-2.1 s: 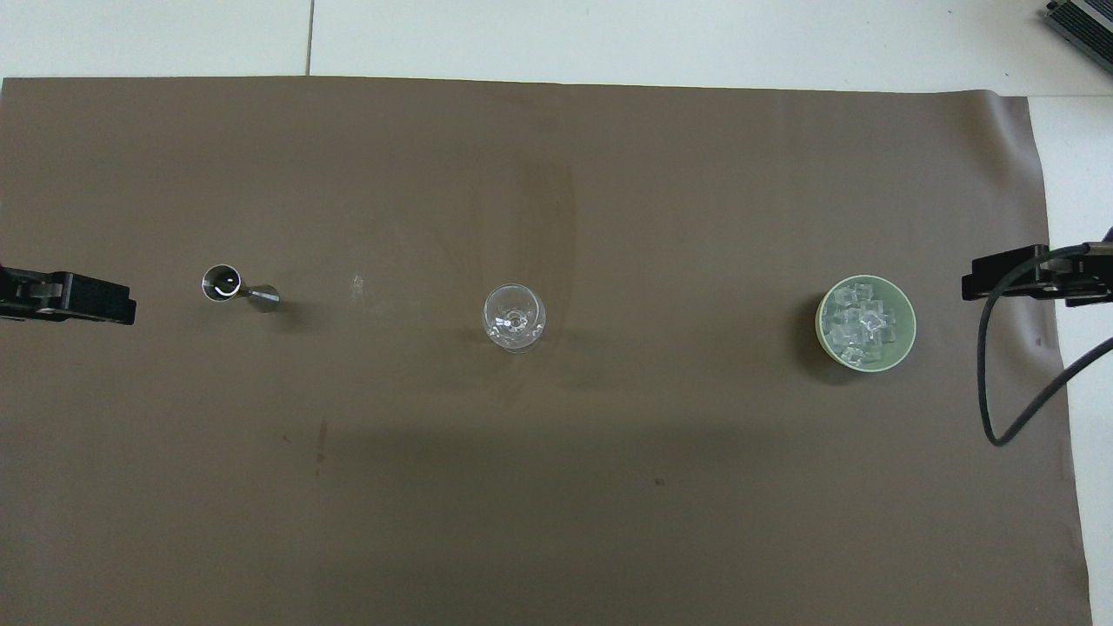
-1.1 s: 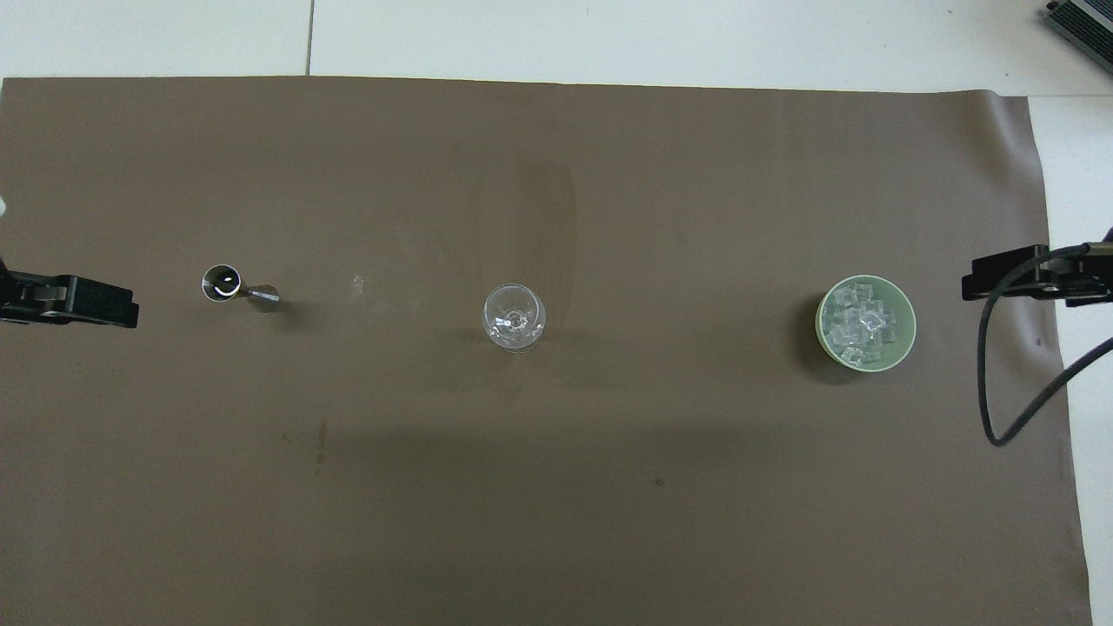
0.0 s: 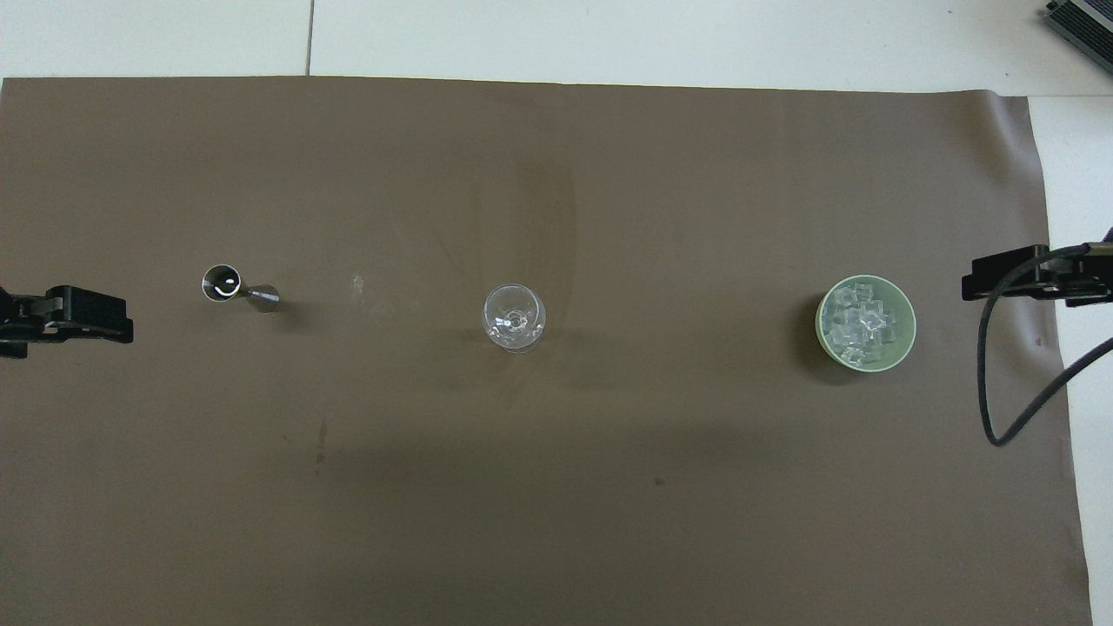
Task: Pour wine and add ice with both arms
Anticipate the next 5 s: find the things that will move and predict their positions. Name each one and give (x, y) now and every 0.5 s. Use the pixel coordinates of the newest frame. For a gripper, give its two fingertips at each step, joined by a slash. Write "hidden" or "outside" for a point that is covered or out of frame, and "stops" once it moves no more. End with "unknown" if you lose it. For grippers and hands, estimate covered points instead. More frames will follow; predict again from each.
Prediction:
robot's left gripper: (122, 330)/(23, 346) (79, 295)/(3, 351) (83, 262)/(42, 343) (92, 251)/(66, 333) (94, 236)/(79, 317) (116, 252)/(109, 330) (135, 259)/(139, 334) (159, 252)/(173, 321) (175, 253)/(192, 315) (186, 252)/(206, 311) (206, 254)/(227, 311)

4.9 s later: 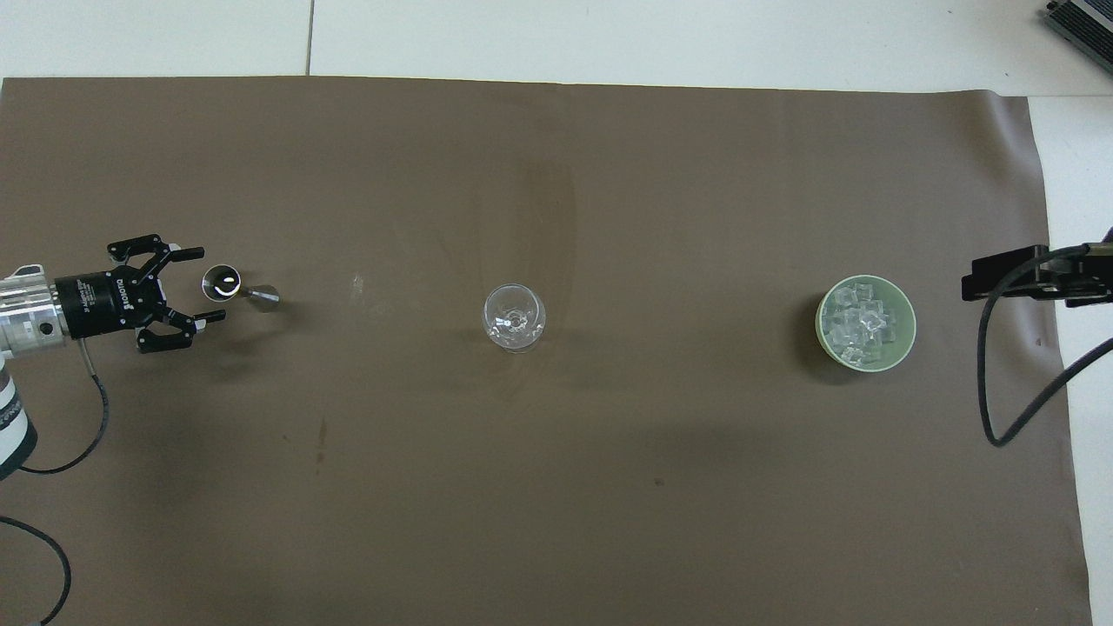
robot's left gripper: (203, 253)/(223, 310) (219, 256)/(240, 312) (228, 253)/(249, 309) (233, 248)/(255, 304) (235, 250)/(257, 306) (238, 255)/(259, 307) (244, 258)/(262, 303) (248, 261)/(263, 300) (245, 262)/(259, 299) stops

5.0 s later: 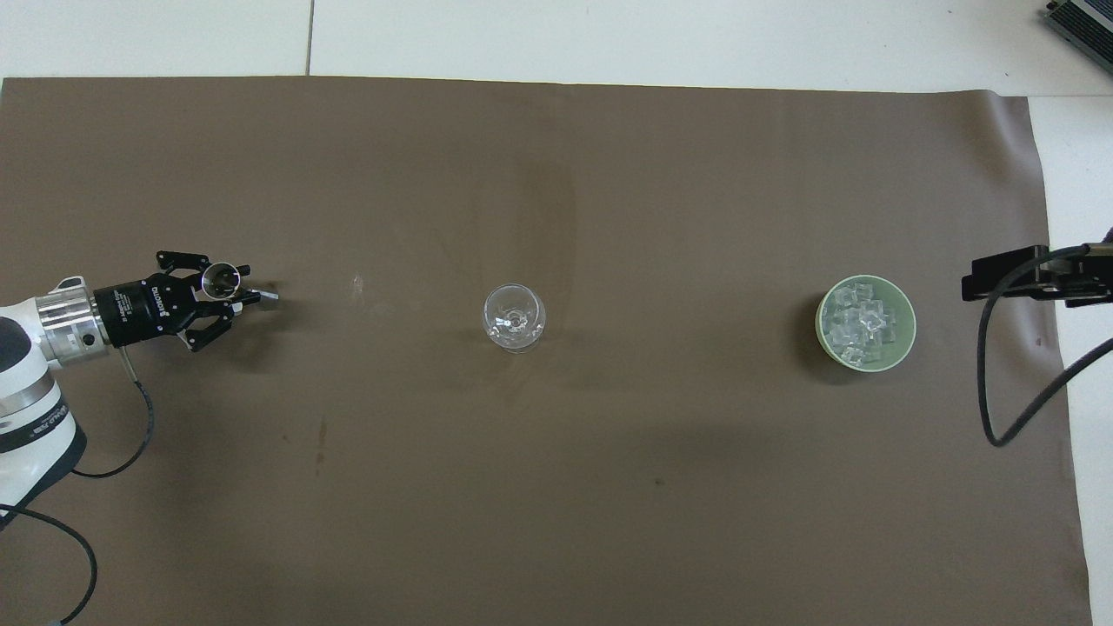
steel jigger: (238, 287) (237, 282) (239, 282) (233, 266) (226, 246) (254, 235) (306, 225) (372, 224) (423, 232) (447, 235) (452, 242)
robot's left gripper: (247, 268)/(257, 293) (251, 273)/(256, 287) (253, 274)/(258, 287) (247, 256)/(252, 270) (239, 239)/(245, 254) (268, 227)/(273, 243) (316, 218)/(320, 234) (384, 217)/(389, 234) (434, 225)/(439, 242) (455, 227)/(461, 245) (458, 234)/(463, 252)

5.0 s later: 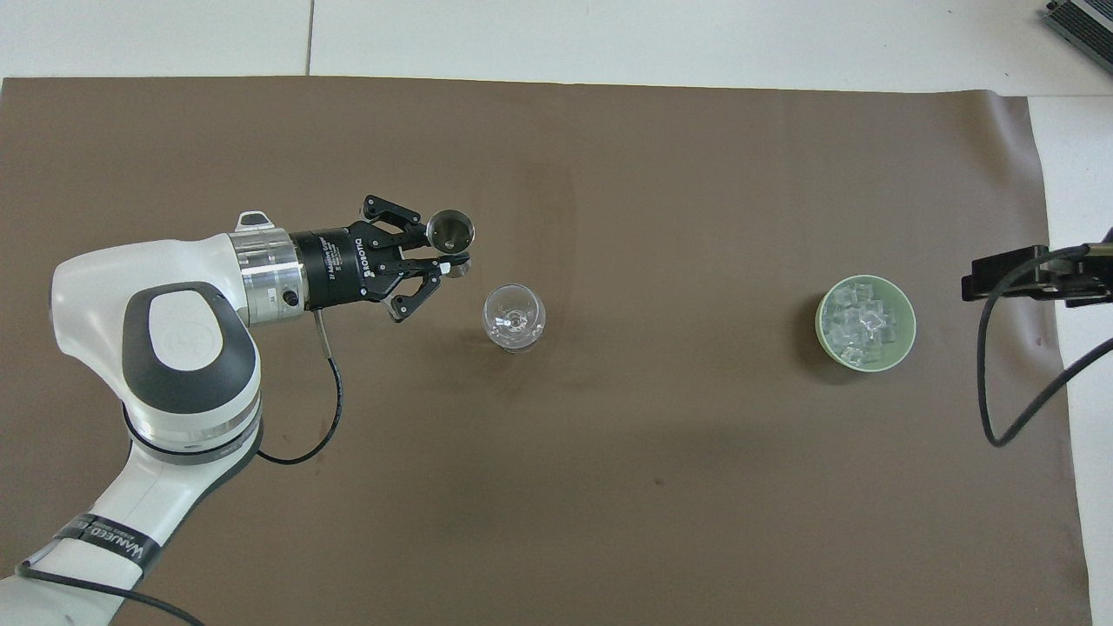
steel jigger: (452, 242) (457, 245) (463, 246) (467, 248) (467, 252) (472, 258) (477, 261) (477, 265) (475, 266) (471, 264) (466, 259)

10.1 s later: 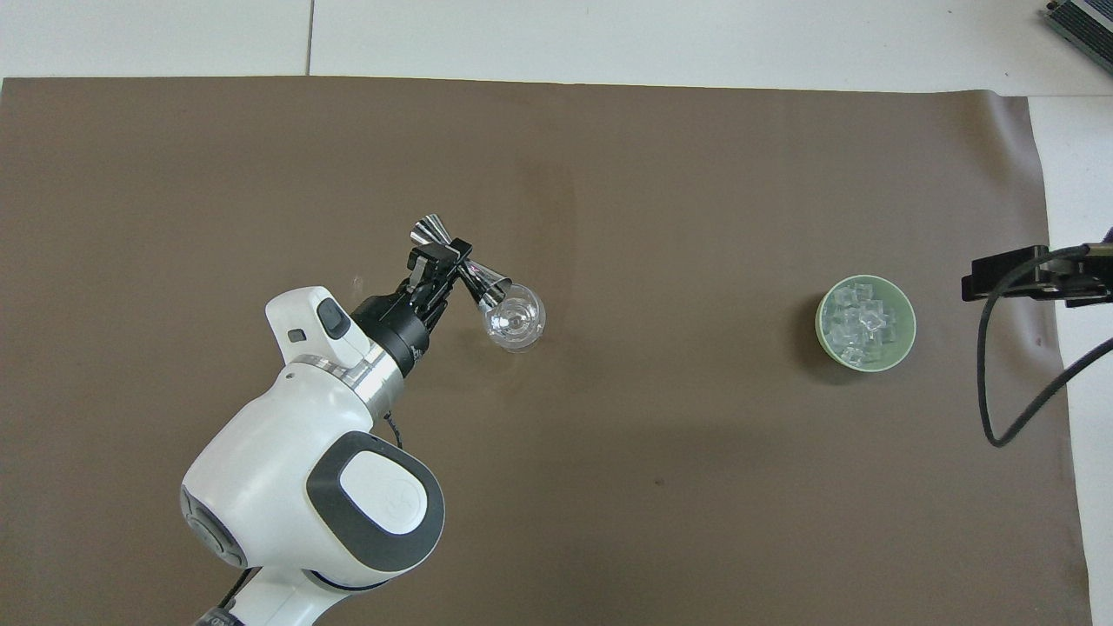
steel jigger: (463, 263) (468, 264) (465, 264) (432, 262) (407, 284) (383, 310) (340, 323) (279, 311) (252, 312) (238, 315) (237, 317)
robot's left gripper: (462, 241)/(460, 255) (472, 245)/(469, 259) (468, 243)/(467, 258) (430, 235)/(432, 252) (409, 263)/(411, 282) (397, 297)/(397, 317) (357, 309)/(358, 329) (292, 298)/(294, 316) (267, 304)/(270, 320) (252, 307)/(254, 322) (252, 309)/(254, 325)
robot's right gripper: (1069, 294)/(971, 288) (1069, 294)/(971, 288) (1069, 294)/(971, 288) (1069, 294)/(971, 288) (1069, 294)/(971, 288) (1069, 294)/(971, 288) (1069, 294)/(971, 288) (1069, 294)/(971, 288) (1076, 295)/(978, 288) (1072, 295)/(976, 287) (1027, 289)/(942, 279)

